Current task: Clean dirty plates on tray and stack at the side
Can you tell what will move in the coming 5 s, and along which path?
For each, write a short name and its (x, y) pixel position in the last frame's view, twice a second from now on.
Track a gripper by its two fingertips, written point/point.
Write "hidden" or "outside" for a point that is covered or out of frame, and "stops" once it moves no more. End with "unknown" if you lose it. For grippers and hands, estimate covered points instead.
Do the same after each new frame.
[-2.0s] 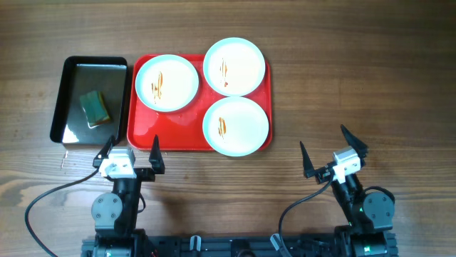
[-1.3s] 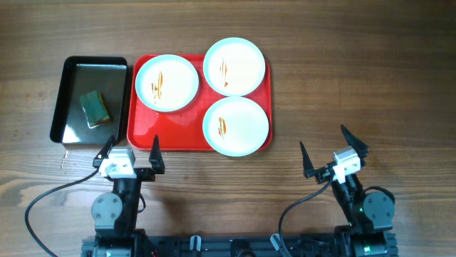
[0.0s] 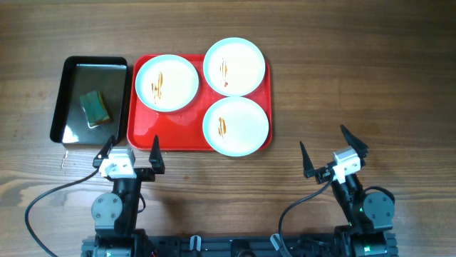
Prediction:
light blue plate: (167, 83) (167, 83) (167, 83) (167, 83) (167, 83) (167, 83) (167, 83) (167, 83) (167, 84) (167, 90) (167, 97)
robot's left gripper: (115, 136)/(155, 136) (116, 136)/(155, 136) (115, 136)/(155, 136) (122, 131)/(161, 135) (116, 91)/(156, 91) (119, 59)/(156, 52) (93, 84)/(129, 70) (93, 103)/(124, 83) (90, 106)/(121, 86) (84, 109)/(115, 88) (78, 116)/(105, 97)
robot's right gripper: (302, 142)/(339, 126) (302, 142)/(339, 126) (302, 142)/(339, 126) (304, 137)/(344, 119) (291, 70)/(328, 45) (276, 41)/(305, 26) (225, 56)/(251, 47) (190, 70)/(201, 69) (192, 78)/(202, 77) (196, 87)/(196, 87) (196, 94)/(197, 94)

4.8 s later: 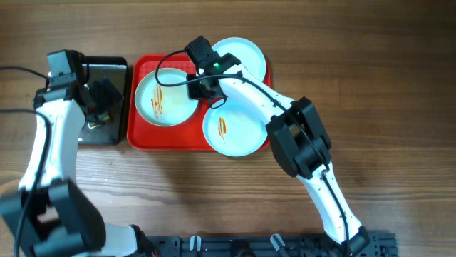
green and yellow sponge: (95, 109) (99, 114) (100, 119) (149, 99) (151, 101) (165, 106) (156, 105) (148, 104) (144, 103) (129, 101) (98, 107)
light blue plate: (167, 97) (167, 97) (166, 98) (164, 101) (164, 98) (164, 100) (162, 101) (161, 102) (161, 103) (161, 103) (170, 84)
robot's left gripper: (83, 116)/(112, 96) (87, 116)/(104, 106) (96, 110)/(96, 110) (144, 98)/(144, 98) (147, 96)/(147, 96) (165, 106)/(165, 106) (159, 112)/(159, 112) (143, 100)/(143, 100) (162, 101)/(163, 101) (127, 94)/(127, 94) (89, 103)/(90, 102)
robot's right gripper: (196, 94)/(197, 94) (196, 94)/(196, 94) (196, 93)/(196, 93) (191, 95)/(192, 95) (192, 95)/(192, 95) (191, 94)/(191, 94) (189, 95)/(189, 95) (188, 95)/(189, 95) (189, 94)/(190, 94) (186, 95)/(190, 95) (202, 84)/(202, 84)

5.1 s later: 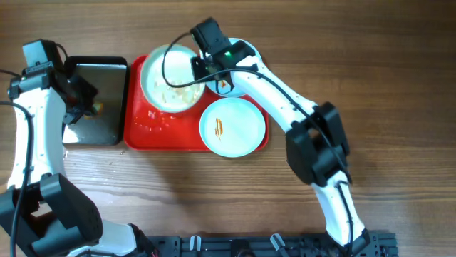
green and yellow sponge: (93, 109) (78, 114) (78, 114) (78, 114) (90, 110) (101, 108) (113, 106) (169, 107) (176, 108) (165, 104) (164, 97)
light blue plate: (172, 79) (115, 54) (162, 46) (192, 50) (184, 85) (174, 104) (171, 106) (170, 100) stops
robot's left gripper: (87, 103)/(87, 103) (71, 109)/(71, 109) (71, 109)/(71, 109) (71, 109)/(71, 109) (88, 103)/(88, 103) (91, 102)/(91, 102) (108, 100)/(109, 100) (166, 103)/(166, 103) (167, 102)/(167, 102) (145, 95)/(145, 95) (176, 104)/(176, 104)
robot's right gripper: (202, 70)/(202, 70) (148, 39)/(148, 39) (194, 55)/(195, 55) (204, 37)/(204, 37) (198, 83)/(198, 83) (188, 89)/(199, 85) (199, 95)/(201, 95) (197, 97)/(197, 97) stops

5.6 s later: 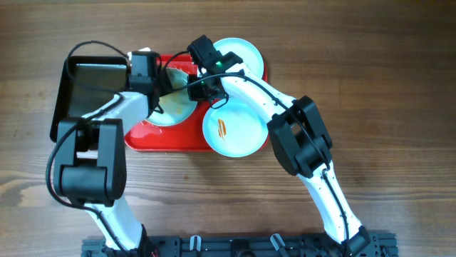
green and yellow sponge: (162, 89) (133, 95) (127, 99) (128, 100) (128, 100) (128, 100) (128, 100) (128, 101) (128, 101) (130, 102) (140, 103)
light blue plate: (167, 97) (164, 101) hidden (198, 57) (231, 65) (286, 77) (319, 86) stops
light blue plate: (236, 127) (236, 127) (237, 128) (237, 128) (237, 128) (237, 128) (237, 128) (237, 129) (226, 128) (179, 106) (178, 109)
robot's left gripper: (158, 81)/(158, 81) (120, 87)/(121, 86) (121, 92)/(122, 92) (122, 93)/(122, 92) (122, 93)/(122, 92) (121, 93)/(122, 92) (122, 93)/(122, 92) (122, 95)/(122, 94) (122, 95)/(122, 95) (122, 95)/(122, 95) (123, 99)/(124, 99)
robot's right gripper: (195, 97)/(196, 97) (193, 97)/(194, 97) (226, 63)/(226, 63) (213, 59)/(213, 59) (202, 72)/(202, 71) (363, 70)/(364, 70) (318, 82)/(330, 86) (264, 128)/(274, 128) (266, 127)/(266, 127) (207, 119)/(207, 119) (209, 104)/(217, 103)

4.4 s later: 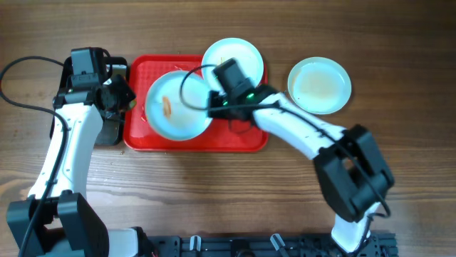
green and yellow sponge: (128, 101) (138, 103) (147, 104) (162, 109) (165, 112) (169, 117) (170, 121) (175, 116) (190, 114) (187, 122) (175, 126)
light blue plate: (179, 106) (178, 108) (178, 111) (177, 112) (176, 111) (176, 111) (175, 115) (174, 116) (175, 115) (176, 117) (172, 118)
robot's left gripper: (122, 95)/(122, 95) (123, 98)/(123, 98) (129, 102)/(129, 102) (164, 104)/(164, 104) (181, 119)/(181, 119) (161, 114)/(161, 114) (165, 105)/(165, 105) (176, 126)/(176, 126) (162, 114)/(162, 114) (181, 127)/(181, 127) (175, 116)/(175, 116)

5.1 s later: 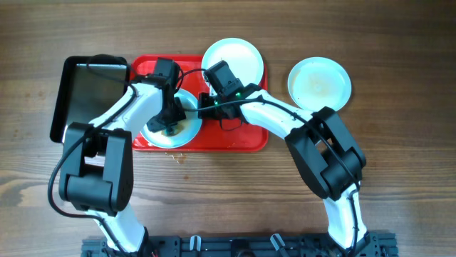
green and yellow sponge: (172, 127) (168, 133) (162, 113) (147, 77) (144, 83) (144, 84) (144, 84) (144, 84) (144, 84) (144, 84) (146, 90)
light blue plate: (170, 119) (172, 119) (172, 114) (172, 114) (177, 113) (197, 81) (190, 61) (215, 77) (316, 56) (320, 84) (320, 84)
robot's left gripper: (169, 124)/(169, 124) (166, 128)/(167, 128) (160, 104)/(160, 104) (146, 79)/(146, 79) (141, 84)/(141, 84) (141, 84)/(141, 84) (141, 85)/(141, 85) (140, 85)/(140, 85) (140, 85)/(140, 85) (140, 85)/(140, 85) (143, 90)/(143, 90)
robot's right gripper: (201, 111)/(201, 111) (202, 110)/(202, 110) (205, 108)/(205, 108) (201, 108)/(206, 108) (207, 110)/(208, 110) (225, 69)/(225, 69) (214, 48)/(214, 48) (210, 83)/(211, 83) (351, 62)/(351, 62) (326, 72)/(341, 81) (250, 79)/(260, 81)

